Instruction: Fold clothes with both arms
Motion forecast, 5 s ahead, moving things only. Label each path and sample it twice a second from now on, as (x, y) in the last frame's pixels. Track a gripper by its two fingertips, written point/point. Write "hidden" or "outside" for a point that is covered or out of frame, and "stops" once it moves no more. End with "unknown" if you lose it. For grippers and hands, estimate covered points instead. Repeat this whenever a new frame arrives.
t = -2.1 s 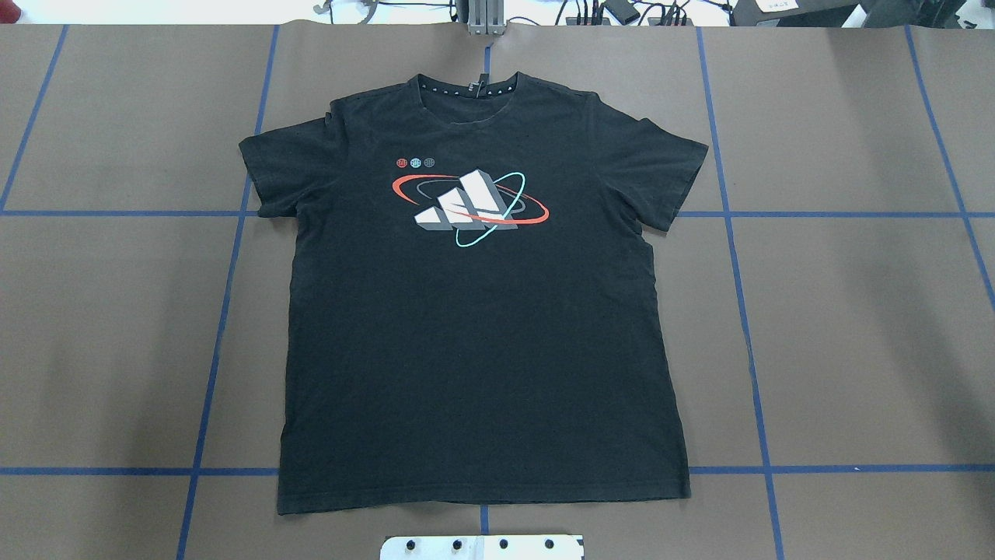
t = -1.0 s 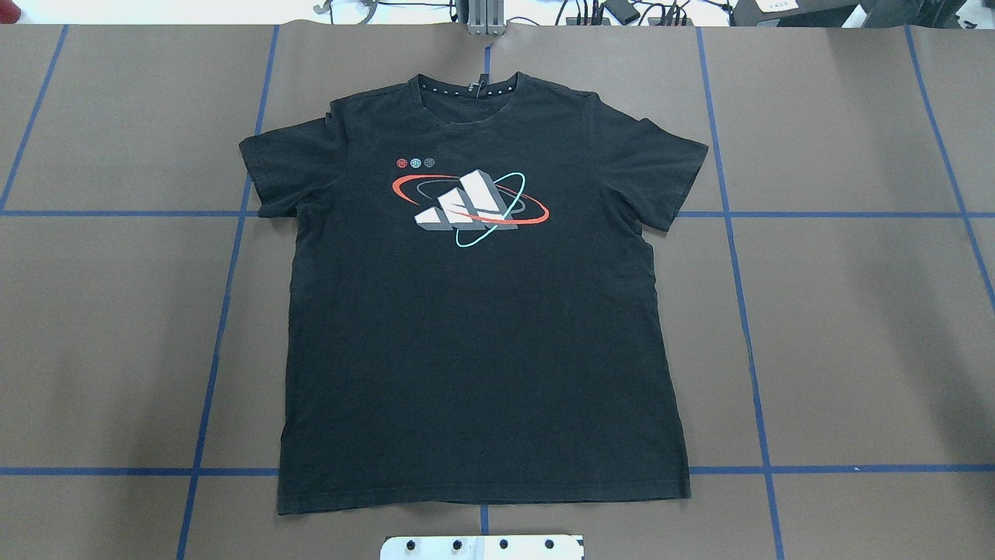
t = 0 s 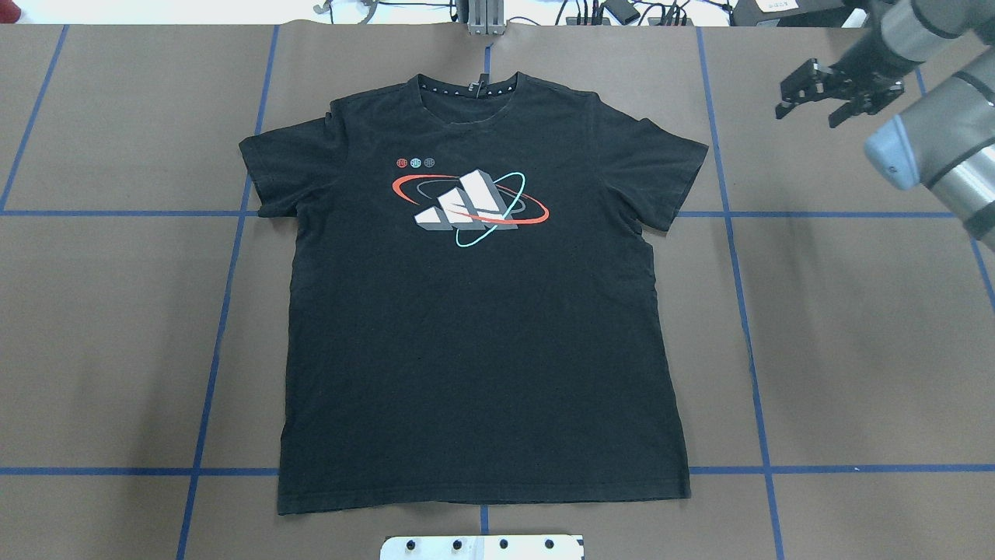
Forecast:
robot's right gripper: (773, 116)/(823, 124) (703, 118)/(744, 130) (683, 134)/(720, 142) (686, 140)/(716, 146) (689, 144)/(710, 149) (694, 139)/(694, 139) (638, 140)/(639, 141) (588, 139)/(588, 139) (565, 143)/(566, 143) (551, 141)/(551, 141) (530, 137)/(560, 145)

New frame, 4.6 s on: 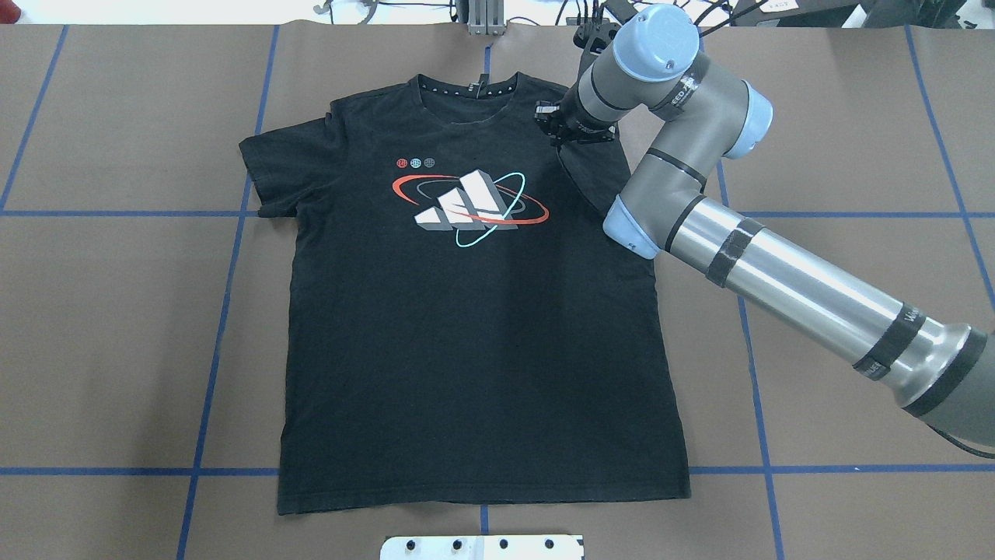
robot's left gripper: outside outside (96, 148)/(141, 156) (214, 117)/(258, 125) (195, 109)/(234, 120) (221, 128)/(254, 138) (233, 137)/(255, 144) (236, 141)/(255, 147) (237, 143)/(252, 148) (247, 143)/(247, 143) (224, 168)/(224, 168)
robot's right gripper: (550, 141)/(551, 141) (528, 135)/(560, 144) (562, 131)/(613, 150) (635, 150)/(684, 170) (650, 156)/(699, 176) (658, 161)/(707, 181) stops

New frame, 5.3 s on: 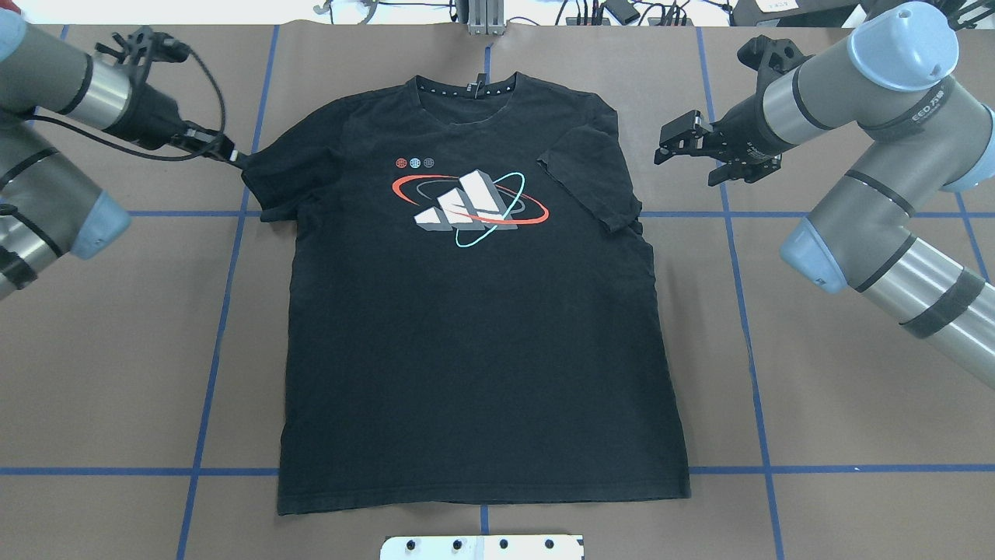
robot's left gripper: (249, 164)/(249, 164) (339, 143)/(339, 143) (389, 119)/(389, 119) (400, 113)/(404, 113) (370, 127)/(411, 122) (332, 157)/(375, 146) (320, 153)/(363, 140) (319, 133)/(364, 120) (318, 127)/(362, 114) stops
robot's right gripper: (658, 160)/(707, 180) (660, 162)/(710, 182) (660, 166)/(709, 185) (657, 166)/(706, 185) (651, 162)/(699, 188) (696, 288)/(746, 320) (687, 395)/(741, 428) (674, 463)/(731, 484) (671, 471)/(723, 488) (654, 478)/(705, 493) (657, 482)/(700, 494)

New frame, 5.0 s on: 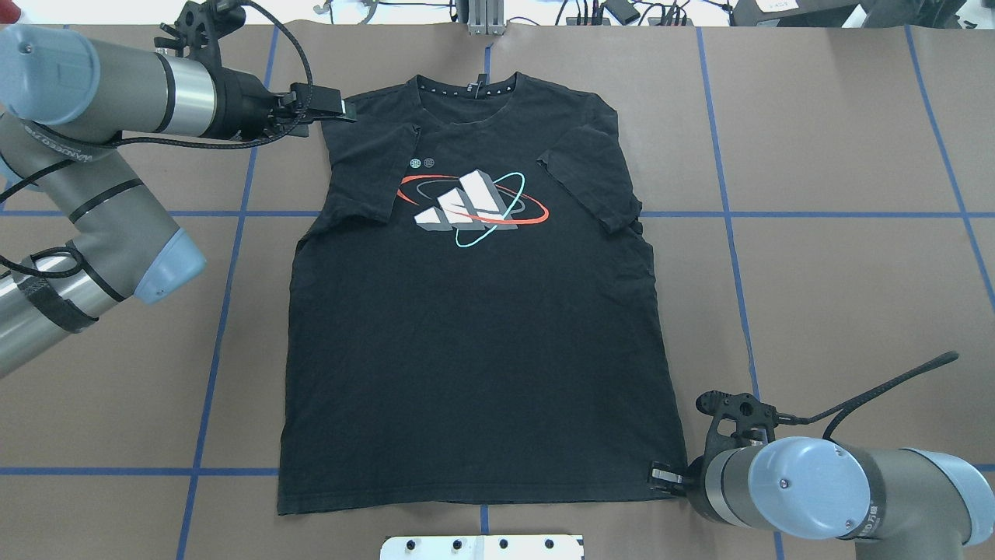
robot's left gripper: (310, 128)/(355, 115) (305, 130)/(350, 116) (303, 131)/(348, 117) (291, 153)/(335, 139) (234, 259)/(282, 240) (244, 403)/(294, 375) (242, 473)/(294, 436) (253, 497)/(304, 462) (263, 516)/(301, 490) (273, 513)/(296, 497) (277, 514)/(301, 497)
robot's right gripper: (657, 482)/(700, 494) (669, 481)/(695, 488) (680, 483)/(686, 485) (679, 481)/(680, 481) stops

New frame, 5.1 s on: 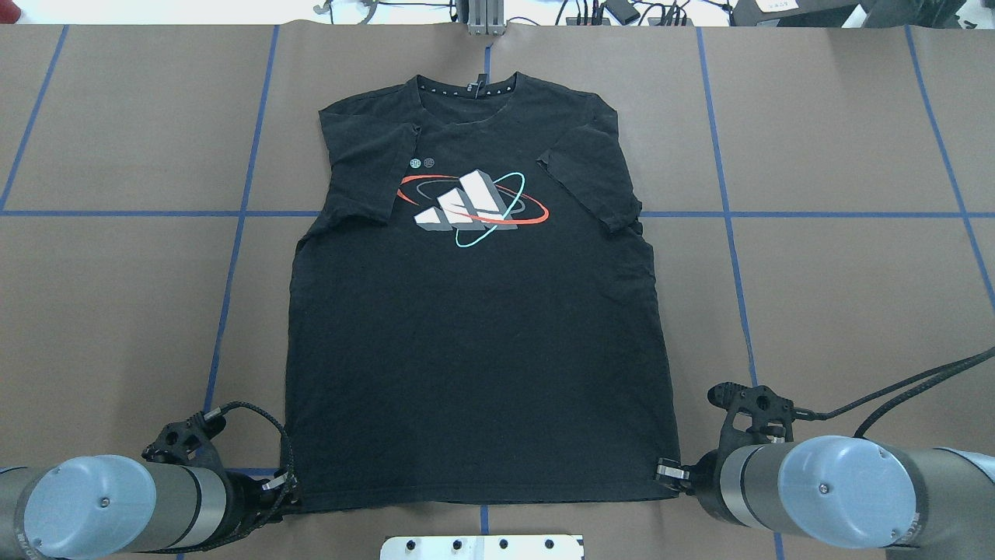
black printed T-shirt: (477, 302) (477, 302) (470, 315) (469, 328) (470, 321) (470, 288) (472, 244) (473, 224) (469, 215) (464, 210) (460, 204)
robot's left gripper: (279, 513)/(302, 497) (290, 504)/(291, 504) (266, 509)/(266, 509) (249, 517)/(249, 517) (263, 459)/(263, 459) (284, 329)/(284, 329) (272, 217)/(272, 217) (274, 182)/(275, 181) (281, 144)/(281, 144) (288, 125)/(288, 125) (288, 113)/(288, 113)
robot's right gripper: (676, 483)/(677, 483) (675, 483)/(676, 483) (673, 490)/(674, 490) (691, 515)/(692, 516) (693, 492)/(694, 493) (668, 383)/(669, 384) (691, 273)/(692, 273) (703, 231)/(704, 231) (685, 193)/(686, 193) (668, 171)/(669, 171) (654, 158)/(655, 158)

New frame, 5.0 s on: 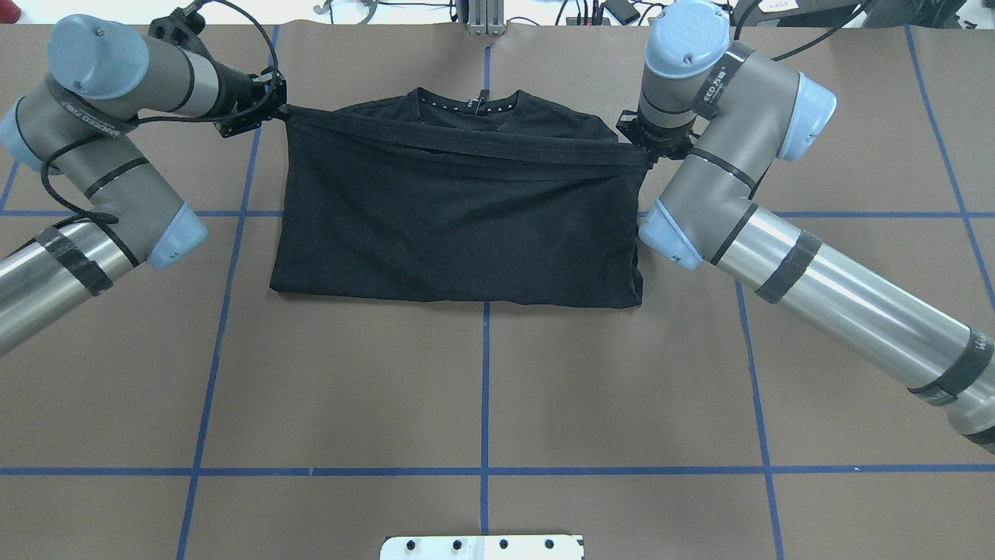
robot's left gripper: (287, 113)/(287, 113) (291, 104)/(291, 104) (277, 94)/(290, 81) (263, 88)/(293, 54) (263, 83)/(294, 48) (261, 74)/(292, 39) stops
robot's right gripper: (655, 158)/(655, 159) (646, 149)/(647, 150) (625, 128)/(644, 136) (608, 151)/(654, 178) (631, 215)/(668, 252) (627, 254)/(660, 293) (616, 272)/(645, 306) (613, 272)/(639, 301) (617, 270)/(632, 286) (627, 274)/(627, 274) (634, 277)/(634, 277)

